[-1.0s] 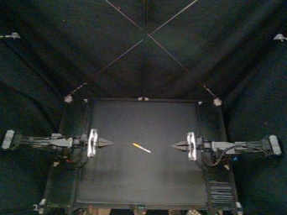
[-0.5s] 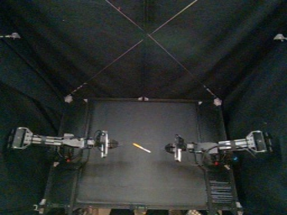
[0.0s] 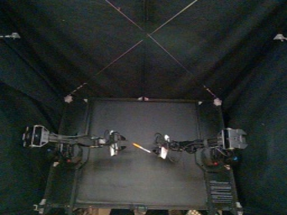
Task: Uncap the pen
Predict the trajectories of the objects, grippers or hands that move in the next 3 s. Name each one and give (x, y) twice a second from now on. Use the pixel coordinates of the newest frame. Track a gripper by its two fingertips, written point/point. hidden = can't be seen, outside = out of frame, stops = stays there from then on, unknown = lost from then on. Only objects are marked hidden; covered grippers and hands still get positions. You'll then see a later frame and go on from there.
robot's left gripper: (128, 139)/(128, 149) (129, 139)/(129, 149) (129, 139)/(129, 149) (131, 140)/(131, 150) (132, 140)/(132, 151) (133, 143)/(133, 149) (132, 143)/(132, 148)
robot's right gripper: (156, 154)/(158, 145) (151, 155)/(153, 146) (151, 153)/(152, 150) (148, 152)/(149, 148) (148, 152)/(148, 148) (148, 152)/(148, 148) (151, 151)/(152, 147)

